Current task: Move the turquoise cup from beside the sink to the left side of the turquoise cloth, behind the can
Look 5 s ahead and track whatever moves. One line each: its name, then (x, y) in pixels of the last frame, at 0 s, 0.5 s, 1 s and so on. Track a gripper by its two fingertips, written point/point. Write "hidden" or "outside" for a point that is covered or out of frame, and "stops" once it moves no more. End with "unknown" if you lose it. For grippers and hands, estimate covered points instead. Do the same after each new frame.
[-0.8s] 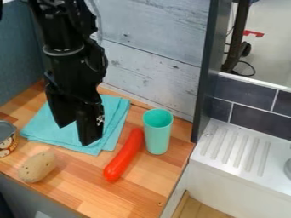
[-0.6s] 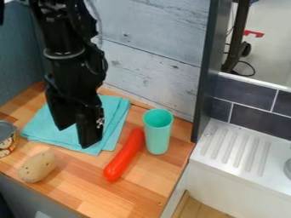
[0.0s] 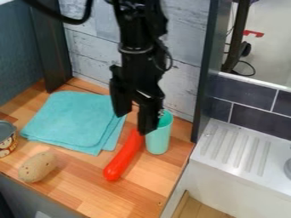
turquoise cup: (158, 131) (158, 131) (158, 131) (158, 131) (155, 132) (146, 102) (79, 71) (29, 67) (14, 78) (17, 86) (18, 95)
black robot gripper: (124, 114)/(146, 132) (145, 113)/(167, 130) (157, 128)/(179, 144) (159, 133)/(176, 145) (161, 134)/(165, 138) (149, 101)/(153, 105) (83, 69)/(88, 73) (34, 63)/(39, 68) (18, 74)/(22, 79) (21, 83)/(25, 87) (24, 91)/(27, 95)

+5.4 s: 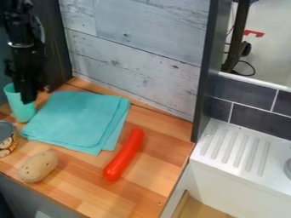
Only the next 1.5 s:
turquoise cup: (20, 102) (15, 105) stops
black robot gripper: (25, 98)/(29, 102) (17, 98)/(26, 105) (5, 77)/(18, 88) (18, 90)/(37, 101)

